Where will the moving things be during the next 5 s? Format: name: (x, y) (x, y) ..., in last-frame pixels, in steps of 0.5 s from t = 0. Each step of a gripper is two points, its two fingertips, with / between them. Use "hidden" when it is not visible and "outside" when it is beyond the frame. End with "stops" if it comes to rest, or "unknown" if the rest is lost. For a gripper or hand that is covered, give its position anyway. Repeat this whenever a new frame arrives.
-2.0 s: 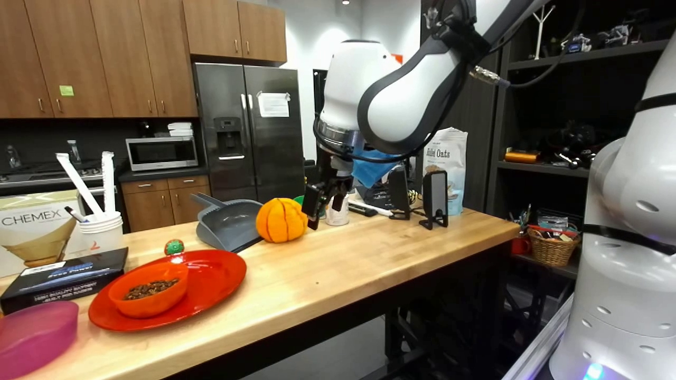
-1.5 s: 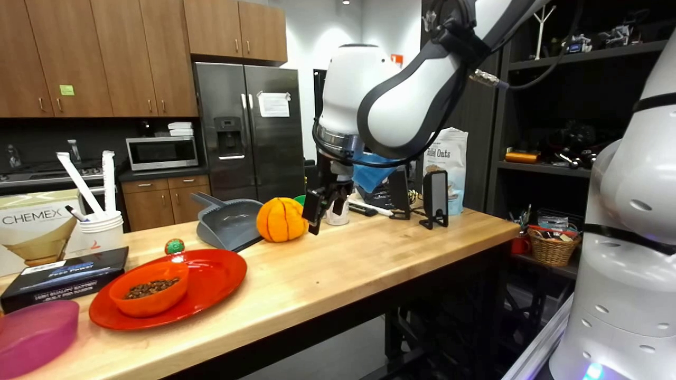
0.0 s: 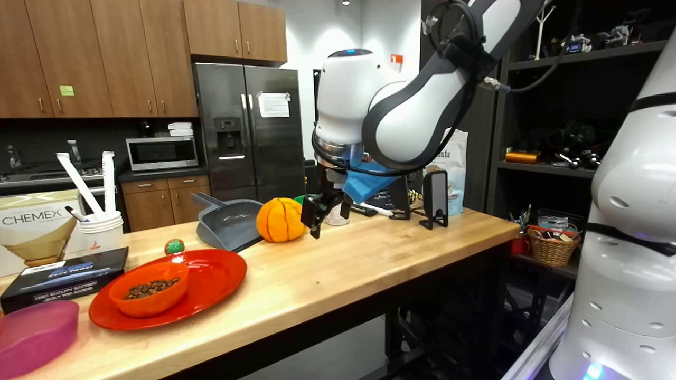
gripper: (342, 219)/(316, 237) (343, 222)/(316, 240) (351, 225)/(325, 243) (353, 223)/(325, 241) (352, 222)/(324, 240) (352, 221)/(323, 239) (348, 220)/(319, 237) (343, 219)/(313, 234) (343, 219)/(312, 234) (342, 219)/(312, 234) (332, 194)/(300, 206)

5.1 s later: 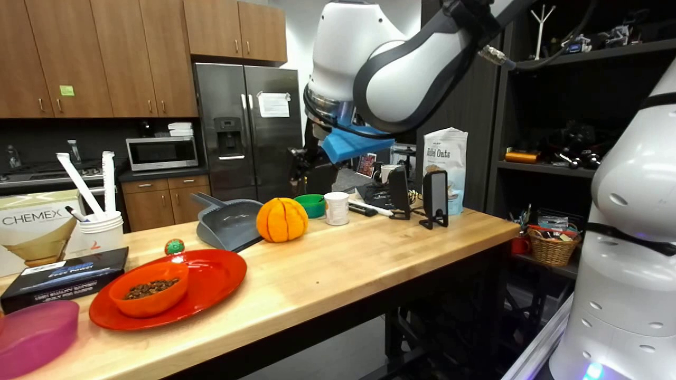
gripper: (329, 183)/(296, 194) (334, 177)/(302, 186) (345, 203)/(314, 216) (340, 219)/(310, 232) (322, 215)/(292, 228) (299, 205)/(271, 221) (292, 213)/(265, 229) (295, 217)/(267, 233) (291, 217)/(262, 233) (273, 219)/(245, 236) (247, 210)/(217, 227)

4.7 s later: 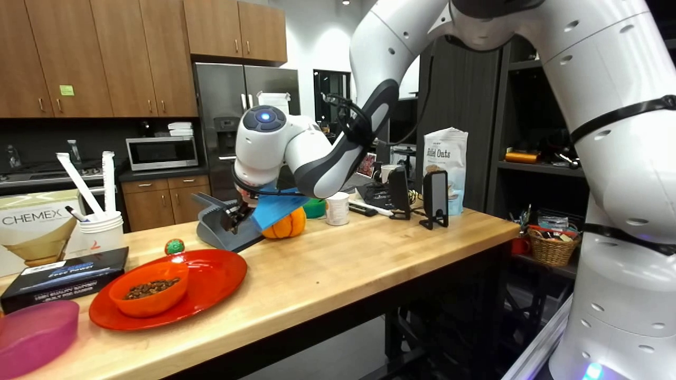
red plate: (169, 289) (169, 289) (169, 289) (174, 289) (201, 291) (224, 297) stops
orange bowl of coffee beans: (149, 290) (149, 290) (149, 290) (154, 290) (181, 289) (206, 293) stops
gripper: (263, 215)/(235, 231) (232, 211)/(201, 231) (232, 212)/(202, 232) (243, 246)/(211, 272) (288, 262)/(254, 292) (310, 268)/(273, 296) (311, 267)/(274, 296) (310, 267)/(273, 295) (306, 258)/(269, 287) (309, 253)/(272, 280) (309, 254)/(273, 281)

